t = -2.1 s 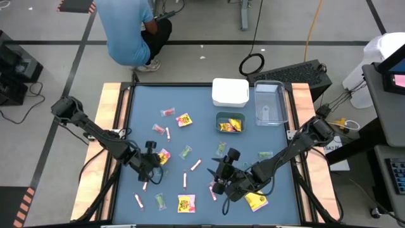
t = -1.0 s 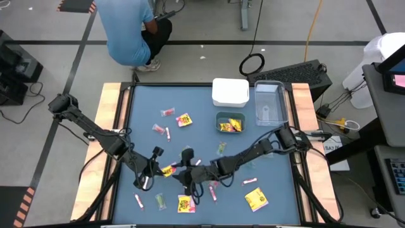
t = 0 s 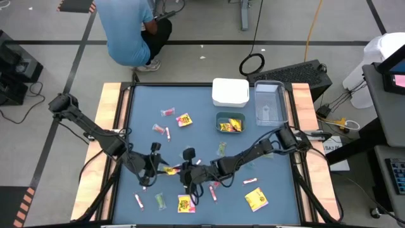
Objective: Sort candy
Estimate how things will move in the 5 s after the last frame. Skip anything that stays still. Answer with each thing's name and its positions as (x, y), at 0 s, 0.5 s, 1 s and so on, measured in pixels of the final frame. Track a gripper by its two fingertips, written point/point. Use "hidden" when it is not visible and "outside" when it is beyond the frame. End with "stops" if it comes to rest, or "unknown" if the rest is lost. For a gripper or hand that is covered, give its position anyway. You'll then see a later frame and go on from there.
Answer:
yellow and pink candy packet: (171, 170) (186, 166) (187, 168) (188, 170) (187, 170) (187, 170) (192, 162) (203, 145) (213, 133) (222, 124) (225, 122)
robot's left gripper: (169, 165)/(167, 172) (167, 159)/(165, 168) (168, 155)/(166, 164) (168, 155)/(166, 164) (168, 155)/(166, 164) (168, 155)/(166, 164) (168, 155)/(166, 164) (168, 155)/(166, 164) (168, 154)/(166, 163) stops
robot's right gripper: (174, 170)/(174, 169) (188, 166)/(188, 165) (191, 169)/(190, 169) (190, 170)/(191, 169) (190, 170)/(191, 169) (190, 170)/(191, 169) (193, 163)/(194, 162) (205, 149)/(206, 148) (223, 127)/(224, 126) (225, 119)/(226, 118) (225, 121)/(226, 119)

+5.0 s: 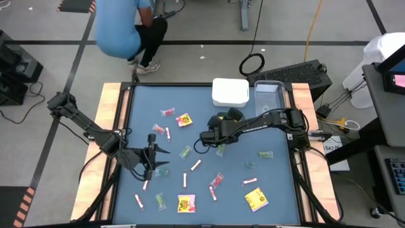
yellow and pink candy packet: (184, 120) (184, 120) (184, 120) (184, 120) (184, 120) (185, 125) (186, 132) (186, 142) (185, 149) (185, 151) (186, 157)
robot's left gripper: (170, 154)/(169, 162) (170, 154)/(169, 162) (171, 148)/(171, 157) (179, 136)/(179, 144) (182, 125)/(182, 132) (182, 124)/(182, 128) (183, 130)/(183, 131) (183, 146)/(183, 146) (182, 153)/(182, 153) (182, 153)/(182, 154) (180, 150)/(178, 157)
robot's right gripper: (225, 121)/(226, 119) (222, 125)/(228, 118) (217, 138)/(221, 133) (209, 181)/(211, 175) (211, 186)/(213, 180) (210, 185)/(212, 179) (204, 176)/(206, 170) (193, 160)/(199, 150) (185, 155)/(189, 146) (186, 152)/(187, 149) (187, 156)/(188, 155)

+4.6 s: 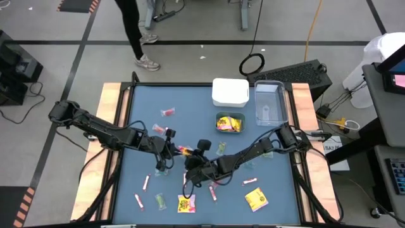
yellow and pink candy packet: (185, 151) (186, 158) (187, 164) (187, 166) (187, 168) (186, 166) (184, 165) (191, 160) (218, 137) (228, 124) (227, 122)
robot's left gripper: (182, 153)/(182, 154) (179, 148)/(177, 156) (173, 150)/(171, 159) (173, 151)/(171, 160) (173, 151)/(171, 159) (173, 151)/(171, 160) (173, 151)/(171, 160) (174, 153)/(172, 161) (177, 162)/(175, 171) stops
robot's right gripper: (186, 152)/(187, 150) (188, 158)/(188, 157) (191, 166)/(191, 166) (192, 168)/(191, 168) (189, 168)/(189, 167) (183, 166)/(184, 165) (181, 167)/(182, 165) (195, 159)/(196, 158) (214, 137)/(215, 136) (229, 123)/(230, 122) (227, 124)/(227, 123)

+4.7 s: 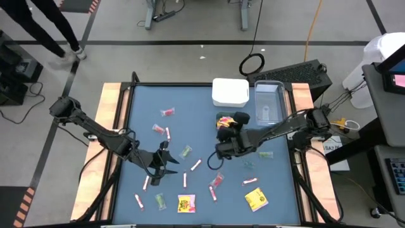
yellow and pink candy packet: (186, 203) (186, 203) (186, 203) (186, 203) (186, 203) (186, 203) (186, 203) (186, 203) (187, 202) (191, 196) (193, 193)
pink and white candy roll: (185, 180) (185, 180) (185, 180) (185, 180) (185, 180) (185, 180) (185, 180) (185, 180) (185, 180) (187, 175) (189, 171)
robot's left gripper: (179, 164)/(177, 173) (179, 163)/(177, 172) (180, 163)/(178, 172) (180, 163)/(178, 172) (180, 165)/(178, 174) (183, 173)/(180, 181) (178, 185)/(174, 194) (178, 204)/(174, 213) (182, 201)/(179, 209) (190, 180)/(189, 189) (188, 192)/(185, 200)
robot's right gripper: (229, 124)/(230, 123) (225, 123)/(225, 122) (224, 123)/(226, 118) (222, 128)/(225, 120) (226, 121)/(227, 121) (227, 123)/(227, 123) (224, 135)/(224, 135) (218, 178)/(218, 177) (206, 198)/(206, 197) (204, 193)/(204, 193) (204, 196)/(204, 189)

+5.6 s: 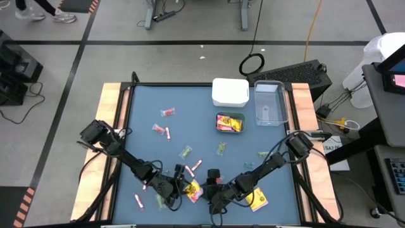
yellow and pink candy packet: (193, 191) (192, 189) (189, 189) (187, 189) (187, 190) (190, 189) (192, 187) (192, 186) (194, 180) (194, 177) (194, 176)
robot's left gripper: (190, 185)/(188, 193) (190, 187)/(187, 195) (187, 187)/(184, 196) (187, 182)/(185, 190) (186, 187)/(186, 187) (188, 186)/(188, 187) (190, 184)/(190, 185) (190, 182)/(190, 185) (180, 174)/(182, 188) (171, 174)/(173, 189) (171, 174)/(173, 188)
robot's right gripper: (200, 195)/(200, 186) (200, 191)/(200, 191) (197, 191)/(197, 191) (194, 191)/(194, 190) (195, 193)/(195, 188) (197, 196)/(198, 180) (192, 189)/(193, 179) (193, 187)/(193, 183) (196, 183)/(197, 180) (197, 179)/(198, 177) (196, 178)/(197, 175)

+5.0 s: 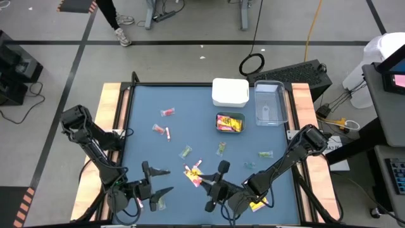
yellow and pink candy packet: (194, 176) (200, 166) (210, 143) (224, 126) (231, 120) (231, 121) (232, 121) (234, 124) stops
robot's left gripper: (171, 174)/(173, 188) (171, 172)/(174, 186) (177, 157)/(182, 170) (181, 143)/(183, 157) (182, 141)/(184, 154) (183, 144)/(183, 158) (183, 144)/(183, 158) (183, 146)/(183, 160) (183, 147)/(183, 160) (182, 150)/(182, 164) (180, 161)/(178, 175)
robot's right gripper: (196, 178)/(197, 175) (199, 173)/(200, 170) (212, 145)/(214, 144) (230, 122)/(231, 120) (236, 116)/(237, 114) (237, 120)/(238, 118) (234, 127)/(238, 121) (234, 131)/(239, 123) (232, 144)/(239, 135) (244, 189)/(249, 180) (253, 211)/(256, 200)

